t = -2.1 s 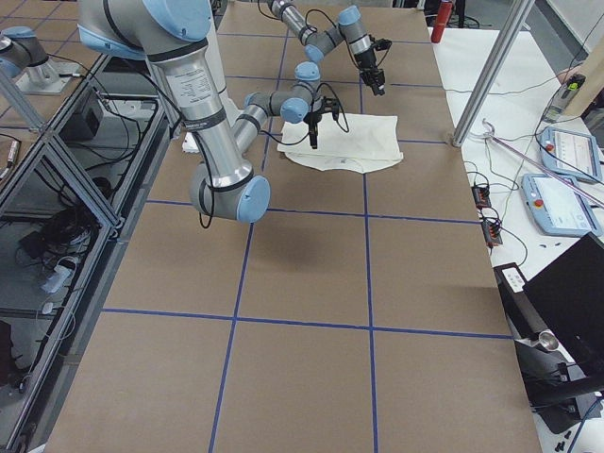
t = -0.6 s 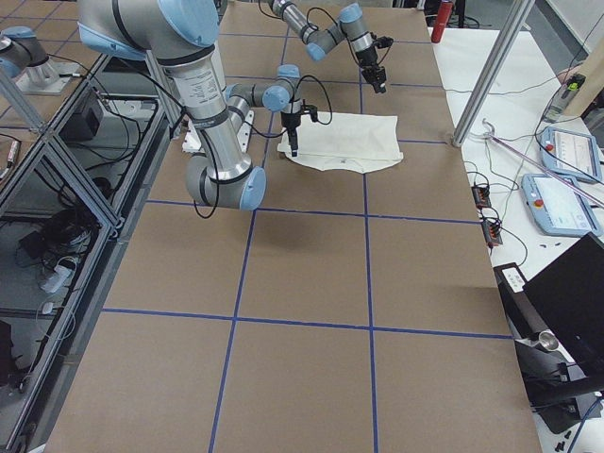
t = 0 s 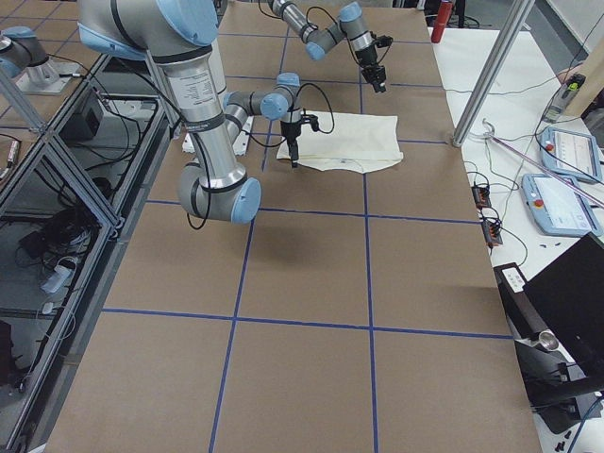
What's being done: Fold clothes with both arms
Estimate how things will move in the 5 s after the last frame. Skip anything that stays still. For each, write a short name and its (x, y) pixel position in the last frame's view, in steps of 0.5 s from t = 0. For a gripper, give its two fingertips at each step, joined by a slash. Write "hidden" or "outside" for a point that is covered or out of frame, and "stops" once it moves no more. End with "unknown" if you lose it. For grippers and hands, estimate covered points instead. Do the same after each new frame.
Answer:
robot's left gripper: (378, 93)/(383, 93) (377, 90)/(382, 90) (377, 89)/(382, 89) (375, 87)/(380, 87) (375, 87)/(380, 86) (374, 86)/(380, 86) (374, 86)/(380, 86) (374, 86)/(380, 86) (374, 86)/(379, 85) (373, 85)/(378, 85) (351, 89)/(356, 88)
robot's right gripper: (291, 156)/(295, 167) (290, 163)/(295, 175) (292, 152)/(291, 164) (297, 139)/(287, 154) (302, 145)/(290, 157) (302, 148)/(291, 159) (301, 150)/(290, 160) (299, 152)/(289, 162) (296, 156)/(291, 161) (293, 156)/(292, 157) (292, 148)/(291, 149)

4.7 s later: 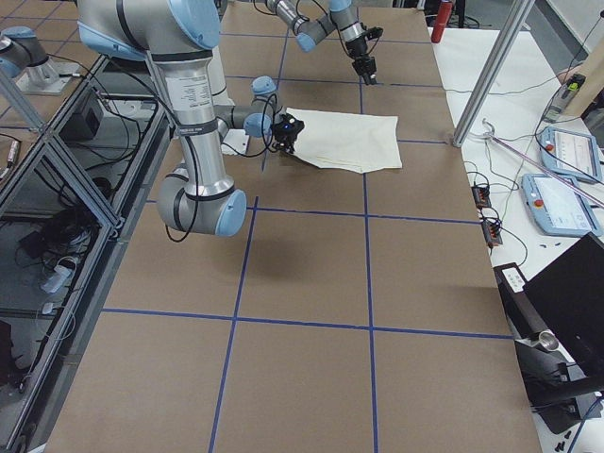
cream folded shirt: (343, 140) (341, 140) (341, 140) (341, 140) (341, 140) (341, 140) (341, 140) (338, 138) (331, 134) stops
robot's left gripper: (368, 86)/(374, 85) (339, 90)/(344, 89) (312, 98)/(318, 99) (295, 106)/(301, 109) (288, 108)/(294, 111) (285, 110)/(290, 113) (282, 112)/(286, 115) (284, 114)/(284, 114) (282, 97)/(282, 97) (268, 86)/(268, 86) (280, 78)/(280, 78)
robot's right gripper: (293, 153)/(292, 153) (291, 147)/(290, 148) (291, 147)/(290, 148) (292, 147)/(291, 148) (292, 147)/(291, 147) (292, 146)/(291, 147) (292, 146)/(291, 147) (292, 146)/(291, 147) (291, 143)/(290, 144) (282, 130)/(281, 131) (288, 125)/(287, 126)

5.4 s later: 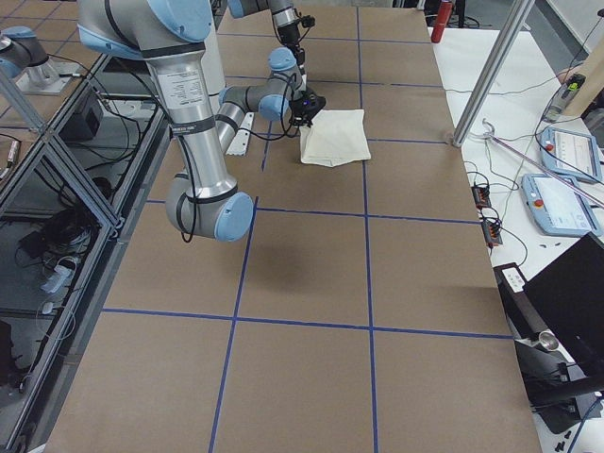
cream folded shirt: (330, 133) (334, 135) (340, 136) (345, 136) (350, 137) stops
robot's left gripper: (302, 76)/(302, 76) (319, 85)/(319, 85) (339, 91)/(339, 91) (354, 98)/(354, 98) (370, 102)/(371, 102) (372, 93)/(378, 94) (360, 79)/(363, 80) (359, 31)/(357, 34) outside outside outside
robot's right gripper: (310, 126)/(309, 126) (326, 129)/(325, 130) (341, 132)/(340, 132) (353, 135)/(352, 136) (378, 143)/(376, 146) (397, 133)/(385, 150) (395, 156)/(387, 177) (407, 202)/(407, 229) (396, 245)/(403, 276) (384, 258)/(391, 290) (375, 266)/(380, 298)

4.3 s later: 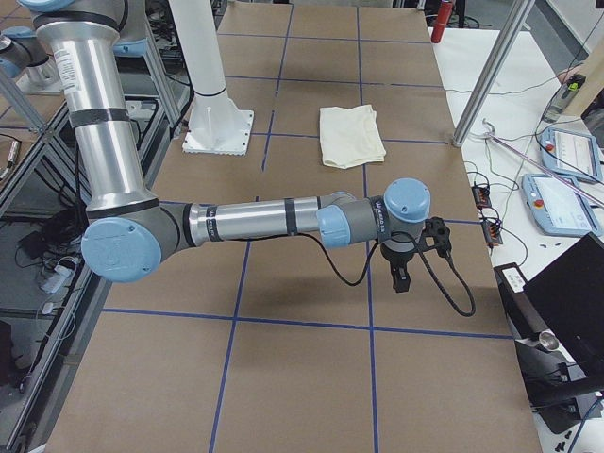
robot's right gripper: (390, 254)/(397, 286) (379, 262)/(385, 294) (372, 263)/(377, 294) (359, 256)/(362, 285) (355, 259)/(359, 288) (349, 257)/(352, 286) (333, 251)/(335, 281) (328, 251)/(329, 282) (330, 260)/(332, 290) (331, 263)/(334, 293) (334, 260)/(337, 289)

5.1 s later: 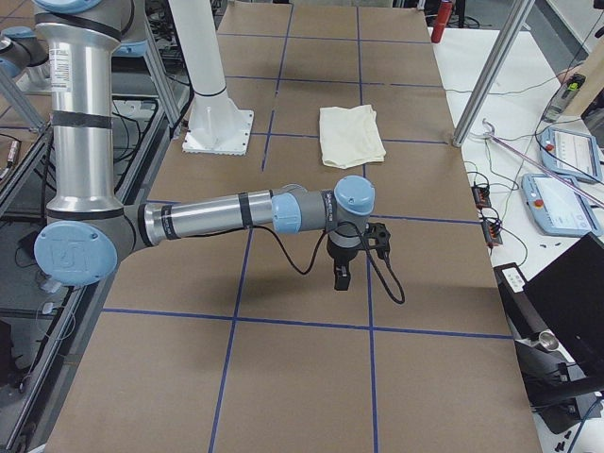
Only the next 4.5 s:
robot's left gripper: outside outside outside outside/(344, 2) stops
robot's right gripper: (335, 258)/(339, 287) (351, 254)/(355, 282) (355, 252)/(359, 280) (350, 249)/(354, 278) (344, 252)/(347, 281) (339, 251)/(343, 280) stops

